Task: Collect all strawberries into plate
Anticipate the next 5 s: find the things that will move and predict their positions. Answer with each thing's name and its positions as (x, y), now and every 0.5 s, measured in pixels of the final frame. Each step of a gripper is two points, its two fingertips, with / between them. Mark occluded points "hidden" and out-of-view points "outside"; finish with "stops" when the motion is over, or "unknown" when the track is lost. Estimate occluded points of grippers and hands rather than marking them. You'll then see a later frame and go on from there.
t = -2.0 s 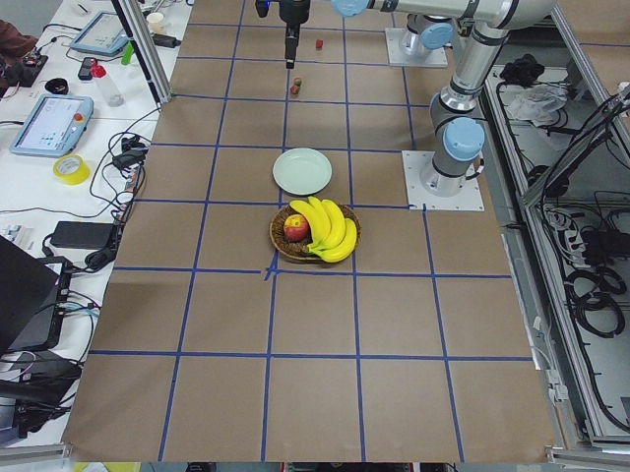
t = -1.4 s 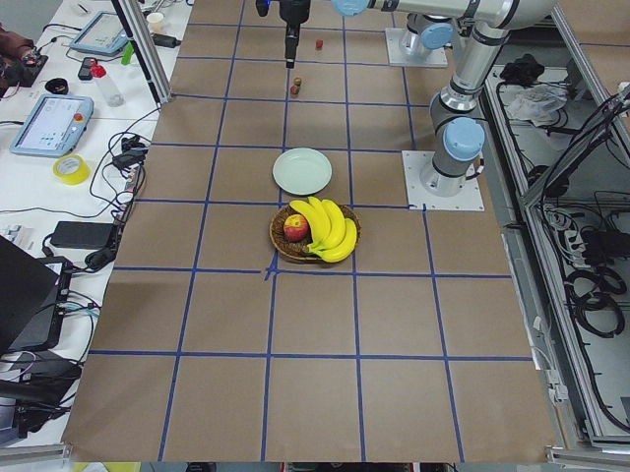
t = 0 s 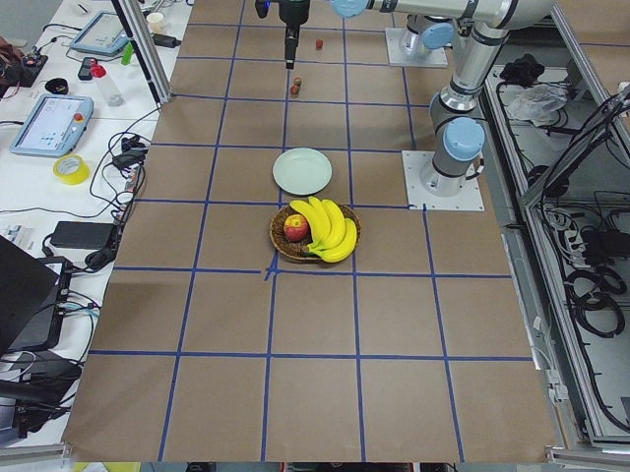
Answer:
robot's right gripper: outside outside outside outside outside outside (295, 3)/outside (288, 44)/(291, 30) (290, 84)/(291, 71) (296, 99)/(296, 87) (299, 101)/(299, 94)

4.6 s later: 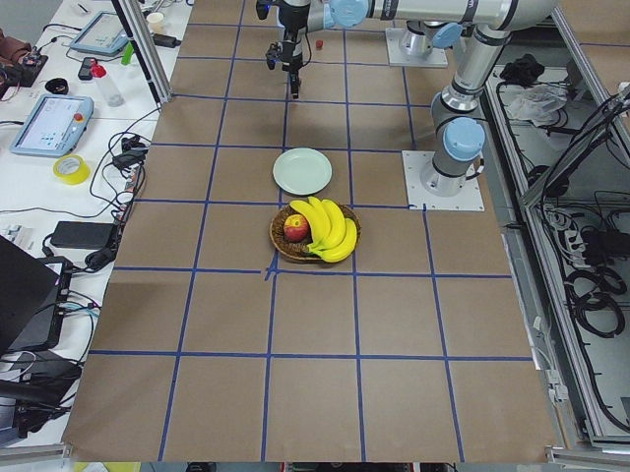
robot's left gripper: (286, 72)/(289, 52) (286, 72)/(289, 52) (286, 72)/(289, 53) (285, 72)/(289, 53) (285, 72)/(289, 53) (284, 75)/(288, 56) (289, 94)/(293, 75) (299, 113)/(301, 96) (309, 126)/(312, 110) (312, 125)/(313, 114) (309, 120)/(310, 114)
robot's right gripper: (297, 100)/(297, 88) (299, 100)/(299, 94) (300, 105)/(301, 101) (315, 120)/(316, 113) (306, 109)/(307, 97) (294, 67)/(296, 54) (296, 58)/(298, 46) (297, 69)/(299, 56) (299, 81)/(301, 69) (299, 87)/(301, 76) (300, 86)/(301, 81)

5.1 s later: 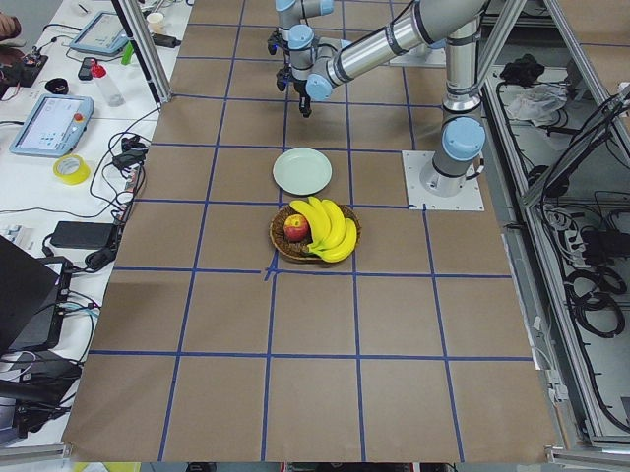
red strawberry: (307, 111) (302, 131) (297, 151) (299, 165) (312, 165) (319, 165) stops
red strawberry: hidden hidden hidden hidden hidden (311, 133) (311, 133) (311, 133) (311, 131) (307, 134) (300, 145)
robot's left gripper: (306, 117)/(307, 111) (289, 130)/(290, 124) (289, 158)/(291, 152) (297, 172)/(299, 164) (295, 175)/(298, 159) (296, 160)/(299, 145) (303, 135)/(304, 121) (311, 136)/(311, 122) (311, 136)/(311, 126) (306, 133)/(306, 127) (291, 143)/(292, 137)
robot's right gripper: (300, 85)/(300, 80) (295, 84)/(296, 80) (301, 101)/(302, 97) (307, 116)/(308, 111) (298, 96)/(300, 84) (295, 51)/(296, 38) (308, 36)/(307, 24) (321, 48)/(320, 37) (323, 52)/(322, 45) (322, 49)/(322, 48) (313, 50)/(314, 50)

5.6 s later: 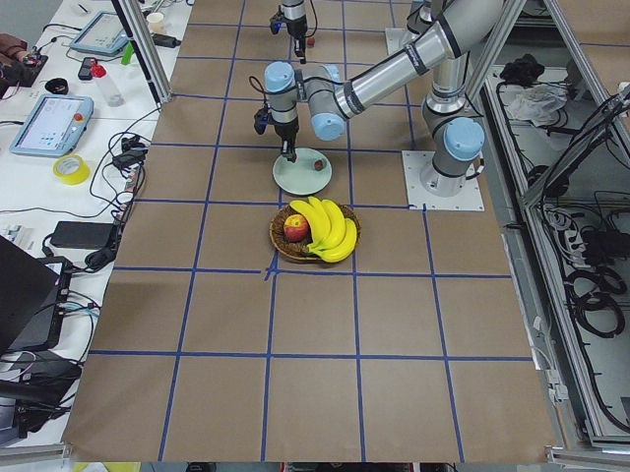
red strawberry: (291, 157) (295, 164) (299, 169) (305, 171) stops
robot's left gripper: (291, 161)/(292, 154) (292, 167)/(293, 160) (292, 172)/(295, 156) (292, 172)/(295, 156) (291, 172)/(295, 156) (291, 172)/(294, 155) (291, 171)/(294, 155) (291, 171)/(294, 155) (288, 171)/(292, 154) (286, 180)/(289, 163) (286, 184)/(289, 167)
robot's right gripper: (305, 66)/(305, 66) (308, 53)/(308, 50) (318, 48)/(316, 39) (317, 47)/(315, 41) (314, 44)/(314, 44) (313, 45)/(313, 43) (308, 46)/(307, 40) (306, 45)/(305, 41) (302, 56)/(302, 51) (303, 88)/(304, 84) (309, 113)/(311, 109)

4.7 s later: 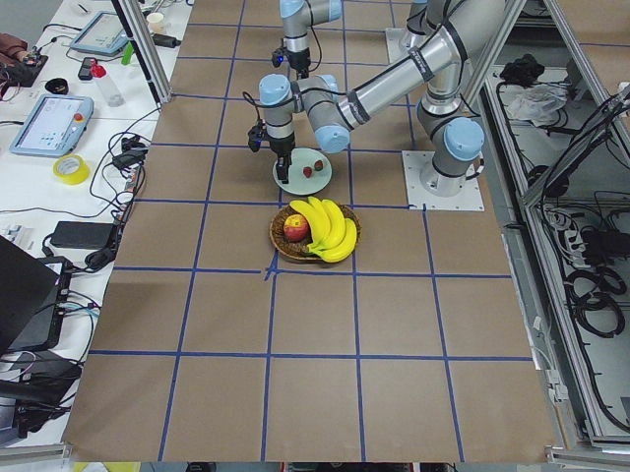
red strawberry: hidden hidden hidden hidden (308, 114) (308, 114) (308, 114) (304, 118) (296, 127) (289, 138) (291, 157)
robot's left gripper: (286, 183)/(289, 166) (286, 184)/(289, 167) (284, 179)/(287, 162) (284, 145)/(287, 130) (297, 119)/(297, 105) (304, 117)/(304, 103) (308, 120)/(309, 108) (309, 119)/(309, 112) (302, 124)/(303, 118) (288, 142)/(289, 136) (292, 161)/(293, 154)
robot's right gripper: (306, 102)/(307, 98) (312, 114)/(312, 110) (306, 85)/(307, 73) (306, 32)/(306, 18) outside outside stops

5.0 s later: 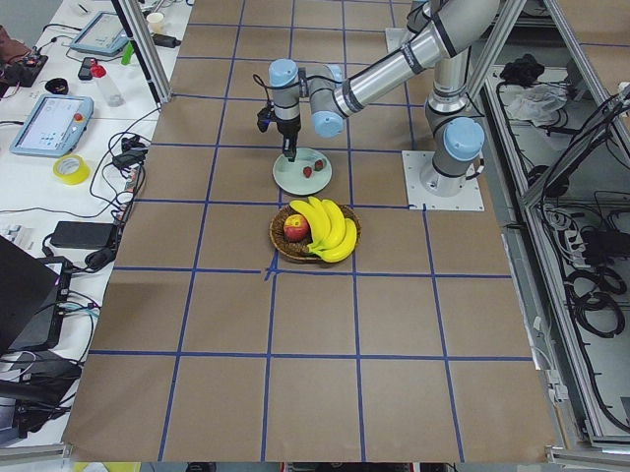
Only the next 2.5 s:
robot's left gripper: (292, 161)/(293, 154) (289, 164)/(293, 149) (280, 120)/(285, 102) (289, 67)/(296, 50) (292, 58)/(299, 40) (291, 61)/(298, 43)

